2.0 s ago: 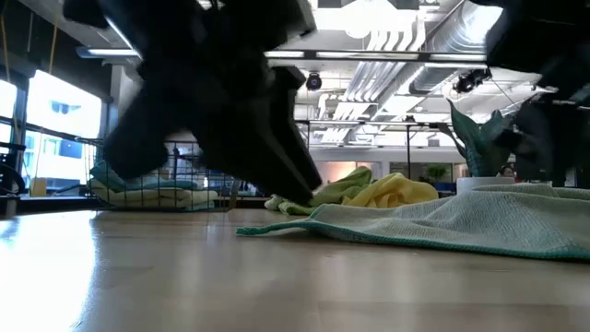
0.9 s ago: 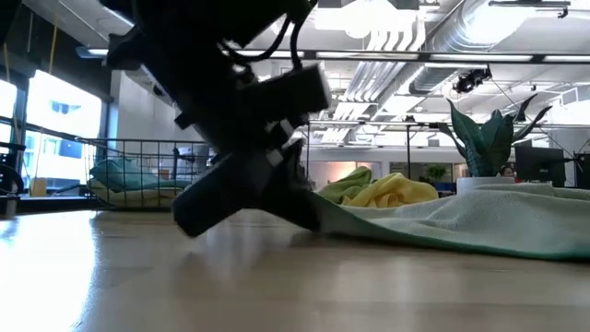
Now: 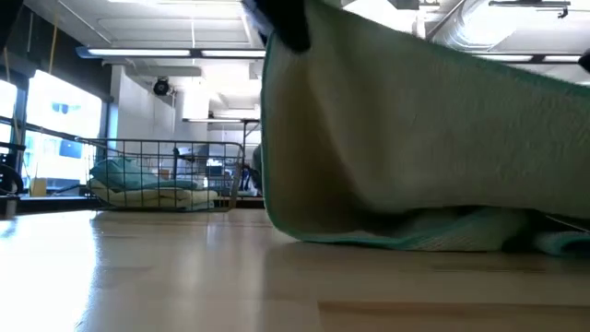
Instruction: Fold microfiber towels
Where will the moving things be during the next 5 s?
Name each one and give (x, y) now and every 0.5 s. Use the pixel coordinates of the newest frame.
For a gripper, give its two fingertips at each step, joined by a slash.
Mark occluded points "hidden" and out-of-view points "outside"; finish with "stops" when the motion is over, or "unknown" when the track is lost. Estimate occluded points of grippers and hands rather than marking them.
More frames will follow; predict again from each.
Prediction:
pale green towel with teal trim: (433, 150) (438, 136) (438, 134) (429, 137) (419, 140) (410, 143) (398, 119) (365, 102) (355, 88) (356, 101) (323, 101)
robot's left gripper: (296, 31)/(296, 31) outside outside outside outside outside outside outside outside outside outside
robot's right gripper: outside outside outside outside outside outside (527, 48)/(527, 48) (449, 17)/(449, 17) outside outside (414, 0)/(414, 0)

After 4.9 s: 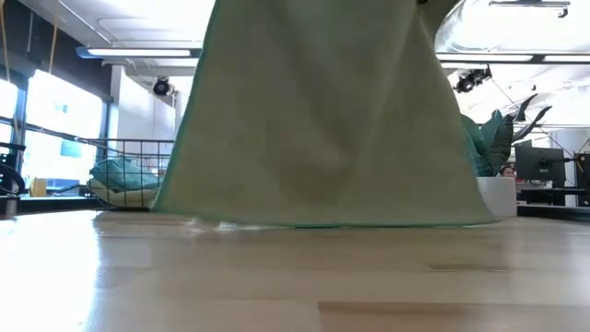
pale green towel with teal trim: (324, 106) (316, 81) (304, 109) (313, 113) (309, 125) (286, 175) (286, 203) (286, 213) (286, 219) (286, 222) (289, 225)
robot's left gripper: outside outside outside outside outside (149, 91)/(149, 91) (130, 160)/(130, 160) (132, 177)/(132, 177) (154, 168)/(154, 172) (132, 175)/(126, 181) (136, 167)/(132, 173)
robot's right gripper: (419, 2)/(419, 2) (400, 7)/(400, 7) (421, 50)/(421, 50) (557, 100)/(557, 100) outside (442, 126)/(442, 126) (415, 169)/(415, 169) (411, 186)/(406, 183) (420, 188)/(412, 182) (435, 204)/(423, 200) (460, 231)/(448, 227)

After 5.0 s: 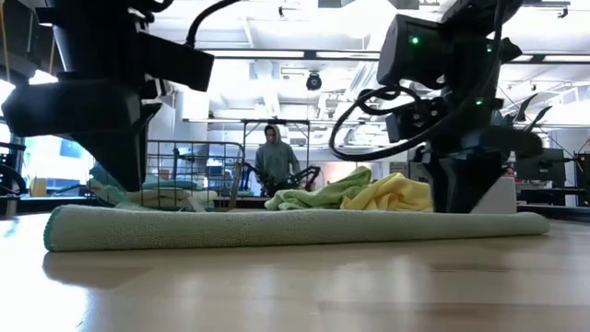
pale green towel with teal trim: (289, 225) (328, 226) (328, 226) (327, 227) (323, 228) (322, 228) (321, 229) (323, 229) (337, 229) (352, 228) (383, 214)
robot's left gripper: (136, 167)/(132, 173) (196, 143)/(194, 147) (185, 195)/(183, 199) (148, 220)/(145, 224) (196, 183)/(193, 186) (163, 202)/(157, 208) (148, 224)/(146, 226) (147, 224)/(147, 225) (165, 221)/(165, 222) (192, 208)/(193, 209) (177, 179)/(177, 179)
robot's right gripper: (460, 231)/(448, 227) (461, 192)/(451, 192) (494, 222)/(481, 219) (510, 232)/(496, 228) (496, 195)/(487, 193) (513, 183)/(507, 182) (484, 171)/(486, 176) (491, 214)/(501, 221) (477, 219)/(487, 227) (487, 224)/(487, 224) (490, 178)/(490, 178)

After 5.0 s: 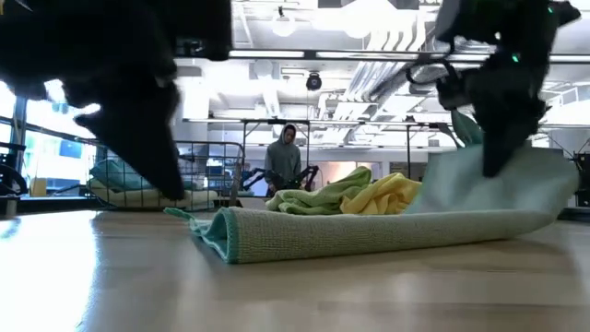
pale green towel with teal trim: (383, 214) (375, 212) (363, 211) (351, 209) (340, 209) (334, 215) stops
robot's left gripper: (177, 179)/(177, 179) (72, 161)/(70, 162) (13, 154)/(9, 154) outside outside (15, 138)/(11, 138) (61, 127)/(58, 127) (102, 132)/(100, 133) (123, 124)/(124, 124) (137, 173)/(144, 170) (173, 170)/(186, 154)
robot's right gripper: (490, 178)/(490, 178) (430, 172)/(430, 172) (351, 157)/(351, 157) (308, 141)/(308, 141) (276, 149)/(284, 167) (276, 99)/(289, 152) (361, 174)/(367, 181) (318, 174)/(322, 185) (343, 150)/(333, 161) (398, 190)/(381, 182) (423, 165)/(412, 159)

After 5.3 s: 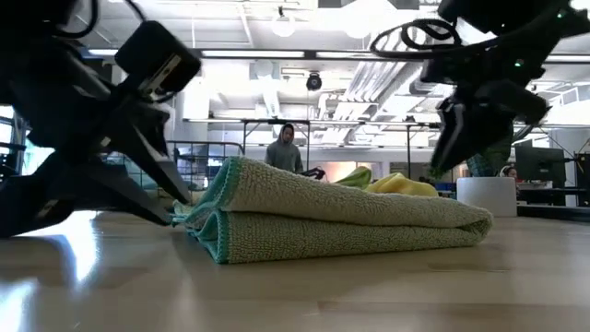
pale green towel with teal trim: (334, 214) (334, 214) (334, 214) (334, 214) (335, 214) (341, 214) (351, 213) (362, 212) (352, 176) (304, 132) (276, 123)
robot's left gripper: (167, 204)/(183, 187) (188, 208)/(207, 187) (179, 213)/(208, 183) (173, 216)/(203, 185) (181, 231)/(222, 193) (222, 236)/(265, 193) (248, 224)/(279, 191) (268, 205)/(271, 203) (311, 109)/(311, 108) (294, 54)/(294, 53) (275, 67)/(275, 67)
robot's right gripper: (439, 171)/(432, 168) (430, 165)/(419, 165) (456, 166)/(441, 173) stops

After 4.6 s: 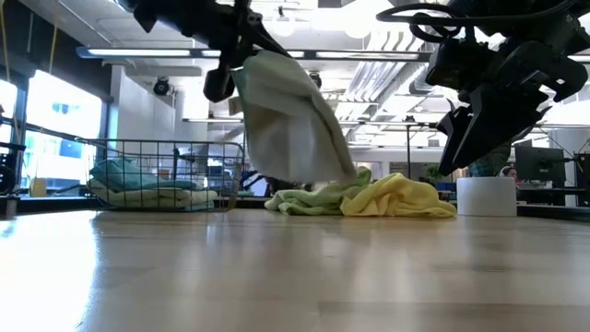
pale green towel with teal trim: (290, 123) (272, 123) (266, 128) (228, 144) (190, 160) (164, 160) (160, 157) (162, 173) stops
robot's left gripper: (290, 51)/(290, 50) (272, 69)/(272, 69) (261, 85)/(261, 84) (183, 131)/(183, 130) (165, 134)/(166, 134) (141, 128)/(141, 128) (141, 124)/(142, 124) (146, 124)/(152, 127) (165, 121)/(173, 125) (257, 100)/(265, 99) (327, 100)/(333, 105)

